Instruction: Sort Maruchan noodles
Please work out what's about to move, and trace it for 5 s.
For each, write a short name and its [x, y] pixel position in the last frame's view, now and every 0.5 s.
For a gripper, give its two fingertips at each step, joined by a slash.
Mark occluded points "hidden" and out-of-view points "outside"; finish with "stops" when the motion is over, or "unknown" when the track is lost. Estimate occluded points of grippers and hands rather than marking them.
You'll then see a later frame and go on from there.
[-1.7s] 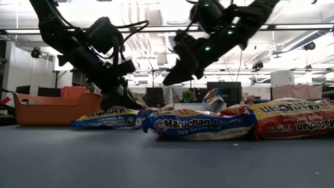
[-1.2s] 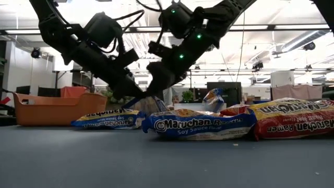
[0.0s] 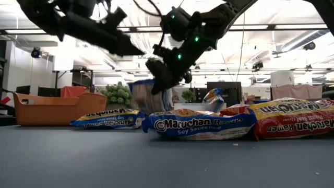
blue ramen packet: [151, 98] [170, 98] [189, 97] [202, 102] stops
robot's left gripper: [143, 53]/[143, 53] [123, 38]/[123, 38] [118, 37]/[118, 37] [118, 36]/[118, 36] [118, 36]/[118, 36] [118, 36]/[118, 36] [124, 30]/[124, 30] [125, 26]/[125, 26] [129, 11]/[129, 11] [133, 14]/[133, 14] [136, 24]/[136, 24]
robot's right gripper: [154, 92]/[154, 92] [166, 68]/[166, 68] [188, 75]/[189, 75] [201, 87]/[202, 87] [204, 91]/[207, 92] [198, 80]/[206, 82] [196, 67]/[203, 71] [207, 80]/[209, 82] [239, 91]/[240, 94] [257, 90]/[260, 90] [252, 99]/[261, 105]

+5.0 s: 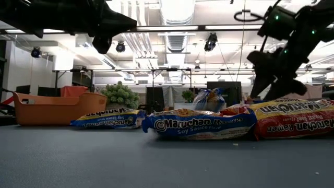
red beef ramen packet: [240, 114] [239, 114] [239, 114] [237, 112] [236, 109] [228, 97] [210, 73] [198, 56] [197, 53] stops
robot's left gripper: [136, 24]/[136, 24] [139, 35]/[139, 35] [147, 33]/[147, 33] [152, 33]/[152, 33] [152, 33]/[152, 33] [154, 26]/[154, 26] [155, 25]/[155, 24] [159, 33]/[161, 22] [184, 36]/[187, 22] [187, 38]/[188, 33] [188, 33]/[188, 32]
robot's right gripper: [252, 99]/[261, 105] [240, 107]/[254, 120] [226, 109]/[236, 124] [223, 106]/[228, 117] [223, 105]/[225, 109] [216, 94]/[216, 94] [201, 62]/[201, 62] [191, 36]/[191, 36] [189, 33]/[189, 33] [190, 34]/[190, 34] [190, 32]/[189, 37]

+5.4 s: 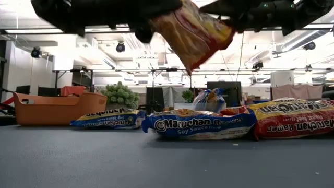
red beef ramen packet: [192, 32] [116, 0] [2, 2] hidden hidden hidden hidden hidden hidden hidden hidden
robot's left gripper: [180, 3]/[180, 3] outside outside outside outside outside outside outside outside outside [105, 62]/[104, 62]
robot's right gripper: [199, 11]/[195, 25] [206, 3]/[201, 19] [199, 11]/[194, 27] [199, 11]/[194, 28] [199, 11]/[194, 28] [197, 7]/[193, 24] [197, 7]/[193, 24] [197, 8]/[193, 24] [196, 17]/[194, 34] [196, 38]/[199, 53] [190, 34]/[194, 49]

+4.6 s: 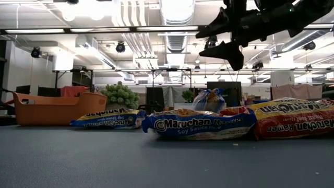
blue and yellow ramen packet: [110, 120] [110, 120] [110, 120] [110, 120] [110, 118] [111, 116] [111, 115] [112, 111] [113, 104] [127, 84] [159, 57]
robot's left gripper: [78, 6]/[77, 5] [106, 68]/[105, 68] [96, 94]/[95, 95] [91, 111]/[90, 112] [87, 124]/[86, 125] [88, 125]/[87, 126] [88, 124]/[87, 126] [89, 124]/[88, 125] [90, 107]/[89, 107] [101, 46]/[100, 45] [109, 22]/[109, 23]
robot's right gripper: [196, 38]/[199, 53] [188, 36]/[192, 50] [158, 65]/[165, 78] [145, 92]/[154, 101] [140, 100]/[149, 109] [128, 98]/[136, 110] [125, 101]/[133, 113] [115, 102]/[121, 111] [117, 100]/[120, 105] [132, 68]/[134, 73] [160, 43]/[163, 48]

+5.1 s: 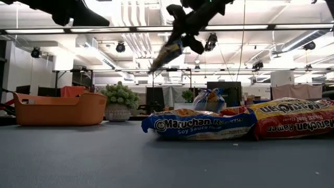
blue and yellow ramen packet: [166, 55] [185, 76] [197, 93] [196, 98] [195, 101] stops
robot's left gripper: [108, 24]/[109, 24] [108, 26]/[108, 26] [108, 26]/[108, 27] [108, 26]/[108, 27] [108, 26]/[108, 27] [108, 26]/[108, 27] [108, 26]/[108, 27] [110, 22]/[110, 22] [118, 25]/[118, 26] [134, 37]/[134, 37] [163, 70]/[163, 70]
robot's right gripper: [167, 47]/[170, 51] [193, 73]/[196, 75] [193, 86]/[196, 88] [191, 89]/[195, 92] [189, 89]/[196, 93] [184, 83]/[189, 86] [172, 54]/[176, 58] [168, 64]/[172, 71] [205, 106]/[210, 113] [217, 89]/[221, 96] [223, 94]/[227, 101]

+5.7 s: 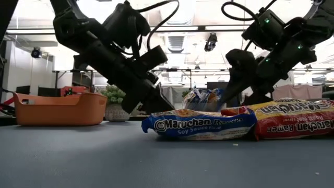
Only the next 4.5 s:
orange chicken ramen packet: hidden hidden [192, 111] [191, 110] [181, 87] [176, 73] [175, 70] [175, 70] [172, 67] [169, 60]
robot's left gripper: [176, 113]/[176, 115] [165, 123]/[165, 124] [165, 123]/[165, 124] [162, 109]/[162, 110] [148, 45]/[148, 44] [150, 44]/[151, 32] [164, 59]/[168, 50] [165, 58]/[166, 54] [165, 57]/[166, 53] [153, 41]/[154, 37]
robot's right gripper: [220, 104]/[230, 118] [200, 106]/[212, 124] [189, 106]/[198, 120] [190, 107]/[194, 113] [180, 73]/[182, 79] [179, 66]/[179, 71] [178, 65]/[179, 70] [178, 65]/[179, 71] [178, 59]/[179, 70] [187, 28]/[188, 45]

